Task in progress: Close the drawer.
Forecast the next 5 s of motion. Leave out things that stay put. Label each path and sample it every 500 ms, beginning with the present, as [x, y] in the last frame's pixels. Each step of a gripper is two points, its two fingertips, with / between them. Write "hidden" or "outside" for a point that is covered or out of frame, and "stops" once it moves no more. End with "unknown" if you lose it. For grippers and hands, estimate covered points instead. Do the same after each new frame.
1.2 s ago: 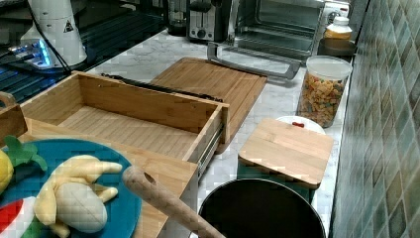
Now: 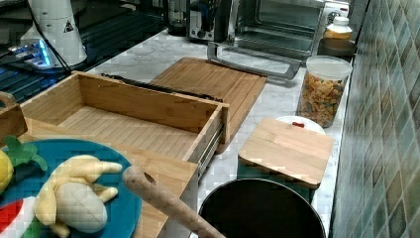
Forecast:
wooden drawer with black handle: [127, 124] [127, 124] [127, 124] [127, 124] [127, 124] [115, 136] [95, 157] [75, 178] [71, 182] stops
black robot gripper: [204, 30]/[209, 31] [198, 45]/[203, 46] [192, 59]/[197, 60] [184, 73]/[189, 74] [176, 87]/[182, 88] [162, 105]/[167, 106] [143, 125]/[149, 126] [125, 145]/[130, 147] [121, 149]/[127, 151] stops

